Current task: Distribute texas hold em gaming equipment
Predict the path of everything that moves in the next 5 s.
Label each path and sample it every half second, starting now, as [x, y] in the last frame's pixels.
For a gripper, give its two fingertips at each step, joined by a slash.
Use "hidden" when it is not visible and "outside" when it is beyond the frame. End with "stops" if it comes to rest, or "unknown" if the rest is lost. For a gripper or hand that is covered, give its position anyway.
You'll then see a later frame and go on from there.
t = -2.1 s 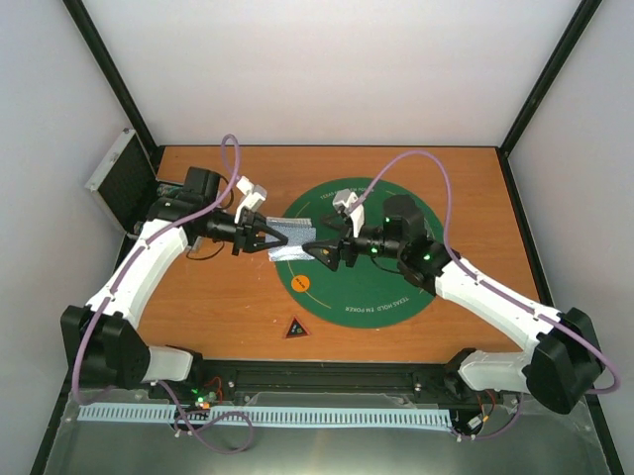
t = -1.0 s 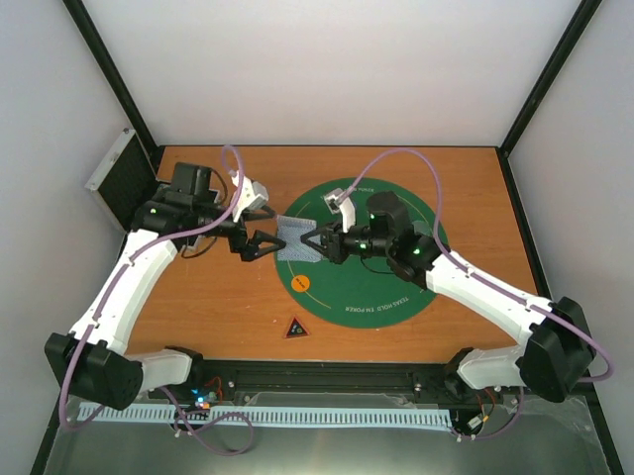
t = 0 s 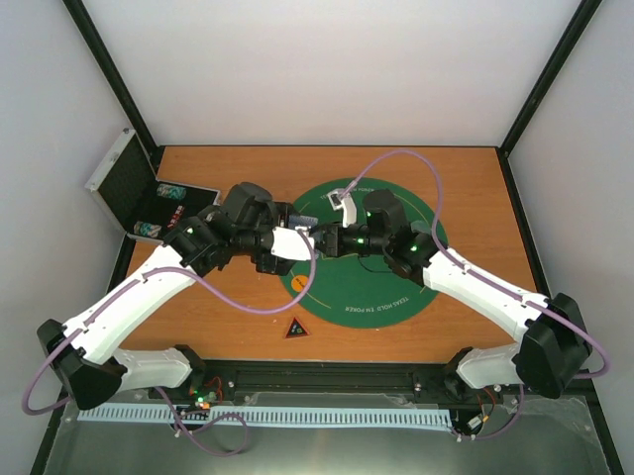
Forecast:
deck of blue-backed playing cards: [302, 231] [305, 231] [306, 231] [306, 237] [309, 254] [315, 265] [311, 269] [308, 267] [305, 262] [299, 263] [298, 264]
single blue-backed playing card: [303, 233] [306, 233] [307, 233] [307, 239] [311, 257] [317, 268] [313, 271] [310, 269] [307, 264] [302, 265] [301, 267]
robot's left gripper: [299, 215]/[295, 260] [302, 214]/[297, 258] [305, 216]/[298, 259] [304, 219]/[298, 259] [303, 221]/[300, 264] [294, 234]/[297, 277] [303, 256]/[304, 277] [304, 265]/[305, 268] [299, 252]/[300, 253] [295, 266]/[295, 266] [296, 267]/[296, 267]
robot's right gripper: [303, 236]/[305, 235] [305, 237]/[307, 236] [306, 237]/[308, 236] [307, 240]/[309, 240] [315, 247]/[317, 246] [320, 263]/[321, 261] [314, 267]/[314, 264] [315, 267]/[327, 238] [329, 252]/[351, 214] [316, 252]/[338, 238] [306, 258]/[317, 253]

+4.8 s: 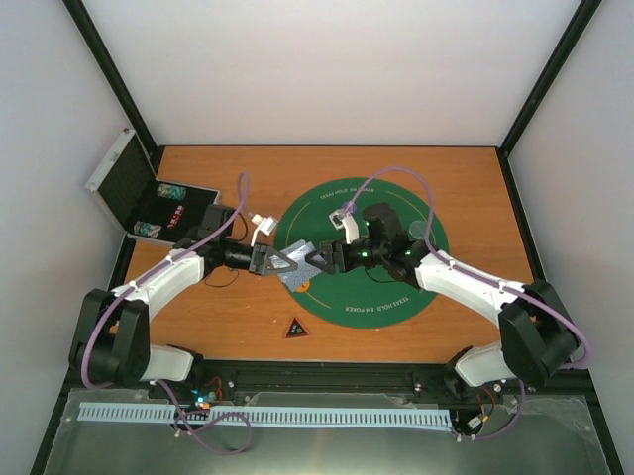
single blue-backed playing card: [301, 267] [300, 266] [299, 266] [299, 265] [297, 262] [296, 260] [296, 261] [296, 261] [296, 261] [294, 266] [288, 274]
robot's right gripper: [306, 259]/[321, 253] [302, 256]/[310, 253] [299, 253]/[301, 252] [298, 250]/[300, 250] [296, 245]/[299, 245] [297, 246]/[304, 245] [296, 247]/[305, 245] [295, 248]/[306, 245] [298, 246]/[311, 242] [298, 248]/[312, 242] [293, 251]/[307, 244]

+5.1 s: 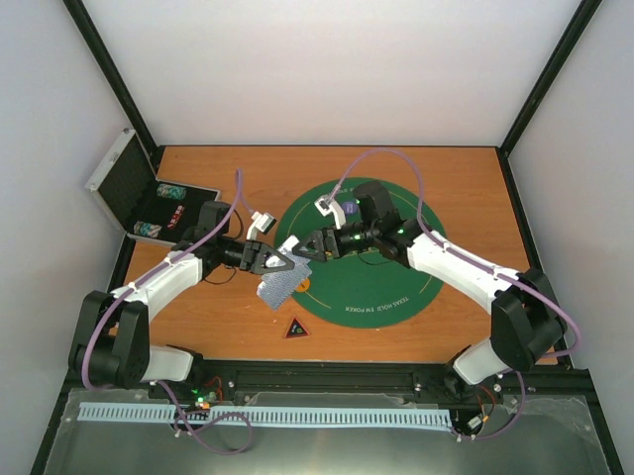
deck of blue-backed playing cards: [285, 269] [286, 268] [281, 257] [286, 251] [293, 253] [293, 254] [292, 251] [292, 262] stops
single blue-backed playing card: [286, 276] [286, 276] [281, 265] [287, 255] [294, 255] [294, 256] [293, 253] [293, 264] stops
robot's left gripper: [294, 267]/[294, 266] [295, 265]/[295, 265] [290, 251]/[292, 252] [289, 240]/[290, 243] [301, 247]/[301, 251] [303, 249]/[303, 252] [302, 245]/[302, 248] [301, 259]/[300, 262] [307, 252]/[306, 255] [307, 254]/[306, 261] [293, 237]/[293, 256]
robot's right gripper: [293, 252]/[307, 245] [295, 264]/[305, 257] [305, 262]/[317, 251] [319, 264]/[329, 234] [315, 265]/[324, 238] [316, 263]/[324, 240] [319, 276]/[327, 246] [315, 273]/[321, 249] [307, 265]/[311, 252] [309, 260]/[309, 258] [312, 260]/[313, 258]

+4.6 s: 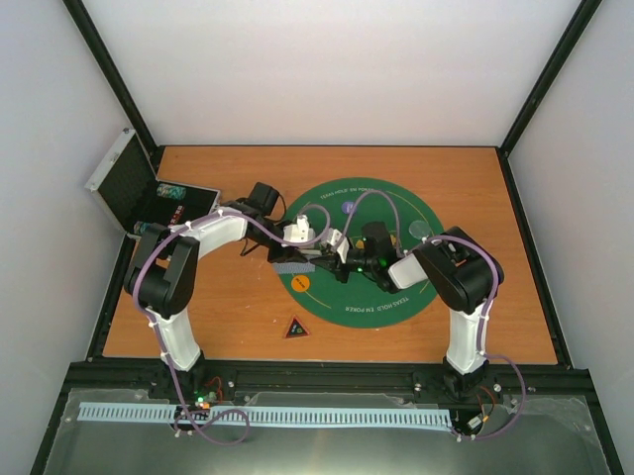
robot's left gripper: [308, 250]/[307, 262] [287, 241]/[287, 260] [281, 264]/[281, 265] [285, 259]/[285, 259] [287, 258]/[287, 270] [277, 243]/[278, 270] [273, 232]/[276, 263] [276, 245]/[278, 265] [280, 255]/[280, 269] [281, 262]/[281, 264] [281, 261]/[281, 263]
robot's right gripper: [310, 261]/[310, 259] [312, 260]/[313, 258] [311, 260]/[312, 258] [303, 266]/[305, 259] [303, 265]/[304, 261] [303, 261]/[304, 257] [299, 256]/[299, 252] [297, 263]/[297, 259] [296, 267]/[296, 264] [296, 270]/[298, 259] [312, 268]/[314, 263]

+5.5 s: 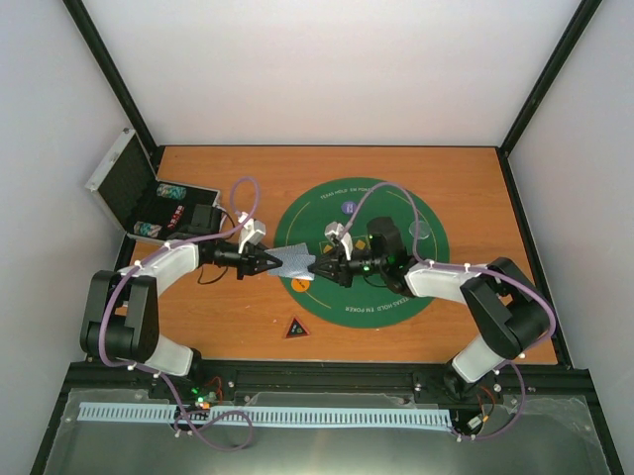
deck of blue-backed playing cards: [289, 260] [290, 260] [291, 259] [291, 258] [291, 256] [285, 248] [244, 207] [229, 227] stops
single blue-backed playing card: [294, 264] [295, 264] [297, 263] [311, 250] [324, 236] [343, 223] [383, 212] [386, 229] [384, 239] [383, 242] [382, 244]
robot's left gripper: [281, 261]/[282, 263] [282, 261]/[282, 264] [285, 263]/[285, 263] [283, 260]/[286, 261] [283, 261]/[285, 261] [282, 259]/[284, 259] [238, 212]/[240, 213] [221, 234]/[224, 235] stops
robot's right gripper: [308, 269]/[309, 266] [305, 264]/[305, 264] [306, 263]/[307, 263] [309, 260]/[310, 260] [317, 254]/[317, 254] [355, 214]/[356, 214] [391, 215]/[392, 215] [393, 232]/[394, 232] [390, 242]/[391, 242] stops

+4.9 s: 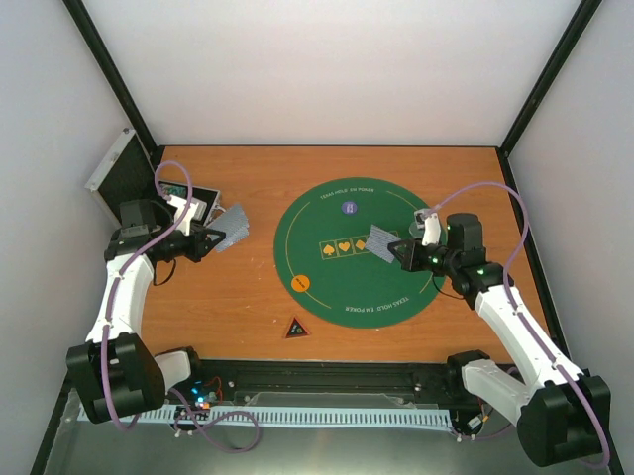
deck of blue-backed playing cards: [229, 228] [229, 228] [229, 228] [229, 228] [229, 228] [233, 229] [266, 244] [259, 252] [256, 266] [253, 280] [252, 287]
single blue-backed playing card: [382, 243] [380, 245] [377, 246] [375, 247] [374, 247] [354, 254] [297, 256] [288, 259] [279, 266] [270, 273] [266, 277]
robot's left gripper: [220, 233]/[223, 235] [220, 233]/[223, 235] [220, 233]/[223, 235] [220, 234]/[223, 235] [221, 234]/[223, 235] [222, 233]/[224, 235] [261, 246]/[261, 249] [250, 257]/[251, 257] [242, 288]/[244, 289] [239, 290]/[246, 289] [218, 274]/[234, 277]
robot's right gripper: [390, 246]/[390, 246] [387, 247]/[387, 247] [383, 249]/[384, 249] [381, 249]/[382, 249] [381, 249]/[381, 249] [361, 257]/[361, 257] [304, 253]/[305, 252] [298, 258]/[299, 257] [290, 274]/[290, 274] [280, 282]/[280, 282] [268, 277]/[268, 277]

